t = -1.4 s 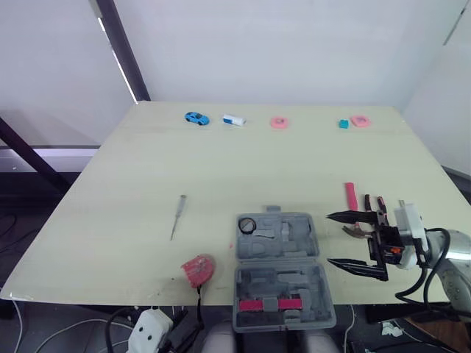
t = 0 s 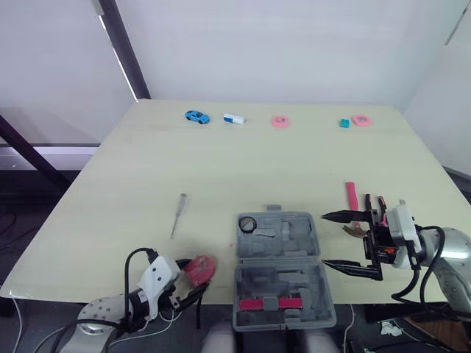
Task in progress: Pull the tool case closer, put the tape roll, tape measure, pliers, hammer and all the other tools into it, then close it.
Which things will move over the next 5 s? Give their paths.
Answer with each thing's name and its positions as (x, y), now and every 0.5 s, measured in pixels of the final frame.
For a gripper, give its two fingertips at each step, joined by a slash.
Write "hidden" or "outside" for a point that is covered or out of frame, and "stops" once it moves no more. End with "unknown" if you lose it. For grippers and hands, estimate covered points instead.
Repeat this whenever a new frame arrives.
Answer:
pink tape measure: (199, 270) (229, 249) (260, 229) (289, 216) (316, 233) (336, 250) (334, 257) (338, 259) (337, 258) (332, 251) (319, 235)
left gripper: (193, 261)/(208, 284) (225, 239)/(235, 264) (257, 217)/(261, 245) (281, 202)/(280, 233) (270, 212)/(265, 248) (260, 222)/(252, 265) (253, 226)/(245, 272) (246, 225)/(240, 272) (245, 226)/(240, 273) (240, 224)/(238, 270) (229, 219)/(234, 259)
right gripper: (321, 217)/(322, 261) (306, 217)/(306, 247) (292, 217)/(290, 234) (286, 220)/(283, 225) (315, 234)/(313, 238) (336, 248)/(335, 251) (344, 249)/(338, 262) (356, 244)/(345, 269) (344, 245)/(336, 269) (332, 241)/(327, 263) (318, 227)/(315, 247)

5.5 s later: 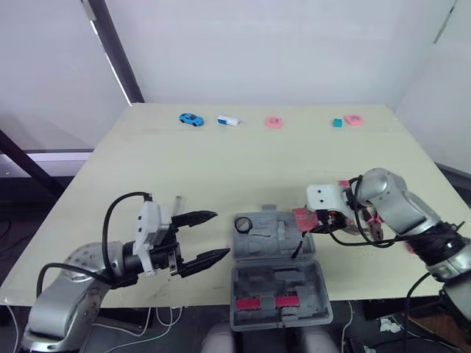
pink tape measure: (306, 219) (295, 224) stops
left gripper: (218, 214)/(230, 249) (213, 215)/(227, 251) (214, 215)/(227, 251) (212, 216)/(225, 253) (211, 214)/(225, 249) (210, 211)/(224, 245) (210, 212)/(224, 245) (184, 215)/(203, 240) (145, 227)/(171, 243) (112, 249)/(141, 258) (123, 248)/(150, 261)
right gripper: (304, 213)/(304, 230) (296, 218)/(297, 235) (297, 215)/(299, 235) (302, 204)/(305, 232) (294, 205)/(293, 224) (288, 208)/(284, 219) (288, 214)/(283, 223) (311, 205)/(305, 214) (370, 215)/(358, 223) (445, 253)/(422, 258) (454, 263)/(424, 265)

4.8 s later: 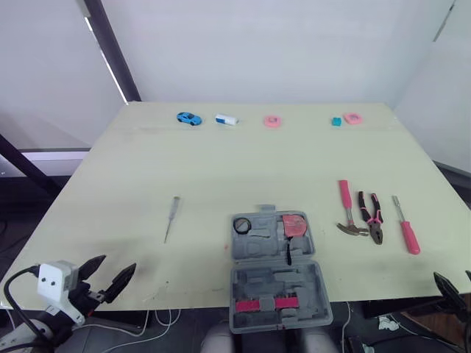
pink and black pliers: (372, 217) (372, 217) (372, 217) (371, 217) (371, 216) (370, 215) (369, 213) (348, 204) (279, 221) (271, 234) (265, 243)
left gripper: (106, 255)/(136, 263) (149, 238)/(171, 257) (193, 221)/(205, 252) (228, 207)/(233, 247) (233, 206)/(237, 246) (237, 204)/(241, 246) (240, 204)/(244, 246) (234, 201)/(235, 243) (205, 208)/(205, 249) (194, 213)/(195, 253) (189, 217)/(189, 255)
right gripper: (466, 271)/(433, 272) (436, 252)/(409, 254) (406, 234)/(385, 236) (382, 219)/(365, 222) (381, 220)/(362, 224) (380, 221)/(361, 224) (378, 221)/(368, 224) (361, 207)/(355, 215) (297, 215)/(294, 228) (286, 228)/(284, 239) (280, 236)/(279, 247)

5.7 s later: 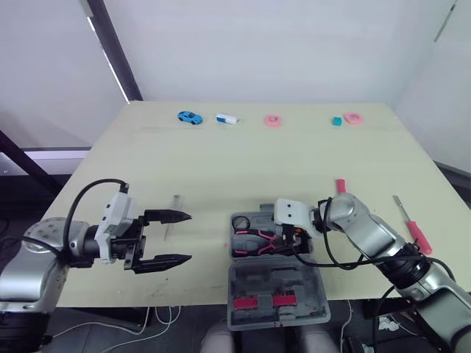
left gripper: (192, 218)/(192, 256) (197, 214)/(198, 253) (197, 215)/(198, 254) (196, 217)/(198, 256) (195, 220)/(198, 258) (193, 222)/(198, 258) (168, 226)/(184, 251) (125, 245)/(150, 258) (117, 256)/(142, 270) (158, 246)/(175, 265) (200, 257)/(202, 264)
right gripper: (279, 237)/(277, 248) (265, 227)/(264, 231) (265, 231)/(265, 235) (266, 235)/(265, 239) (266, 237)/(265, 241) (271, 233)/(270, 236) (330, 218)/(327, 221) (422, 244)/(405, 247) (445, 265)/(416, 273) (392, 246)/(374, 262) (339, 248)/(334, 259)

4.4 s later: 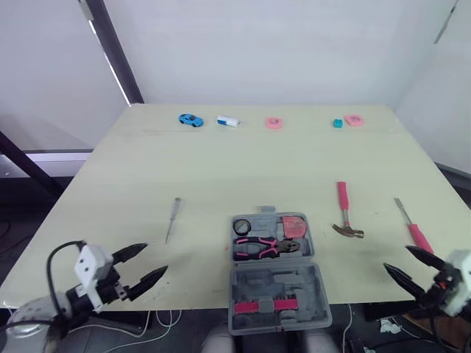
pink tape measure: (294, 227) (294, 227) (293, 225) (292, 225) (293, 225) (295, 224) (292, 213) (291, 206) (292, 202) stops
pink and black pliers: (265, 249) (265, 248) (265, 246) (263, 246) (264, 245) (266, 243) (264, 230) (265, 221) (265, 217) stops
grey tool case: (277, 271) (277, 271) (276, 268) (274, 268) (274, 267) (276, 264) (272, 250) (272, 240) (272, 235) stops
left gripper: (148, 244)/(168, 266) (196, 254)/(199, 263) (212, 266)/(213, 268) (222, 267)/(222, 269) (229, 264)/(230, 266) (237, 256)/(238, 258) (237, 243)/(237, 245) (238, 232)/(238, 235) (238, 227)/(238, 229) stops
right gripper: (405, 246)/(383, 263) (345, 245)/(339, 259) (319, 257)/(318, 259) (307, 257)/(307, 259) (307, 257)/(307, 259) (309, 255)/(309, 257) (305, 242)/(305, 244) (304, 232)/(304, 235) (302, 229)/(302, 231) stops

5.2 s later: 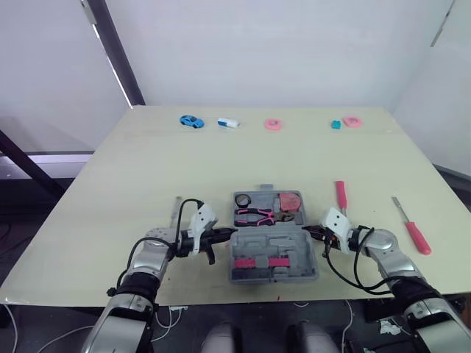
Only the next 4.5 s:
left gripper: (238, 229)/(238, 231) (237, 229)/(237, 231) (237, 230)/(237, 231) (236, 230)/(236, 232) (231, 237)/(231, 239) (203, 238)/(204, 240) (144, 247)/(162, 252) (115, 249)/(145, 254) (135, 232)/(163, 235) (168, 212)/(191, 213)
right gripper: (302, 227)/(302, 229) (301, 226)/(301, 228) (301, 227)/(301, 229) (300, 228)/(300, 229) (310, 230)/(310, 232) (340, 231)/(339, 233) (415, 245)/(395, 250) (452, 255)/(421, 262) (407, 237)/(385, 256) (335, 209)/(325, 244)

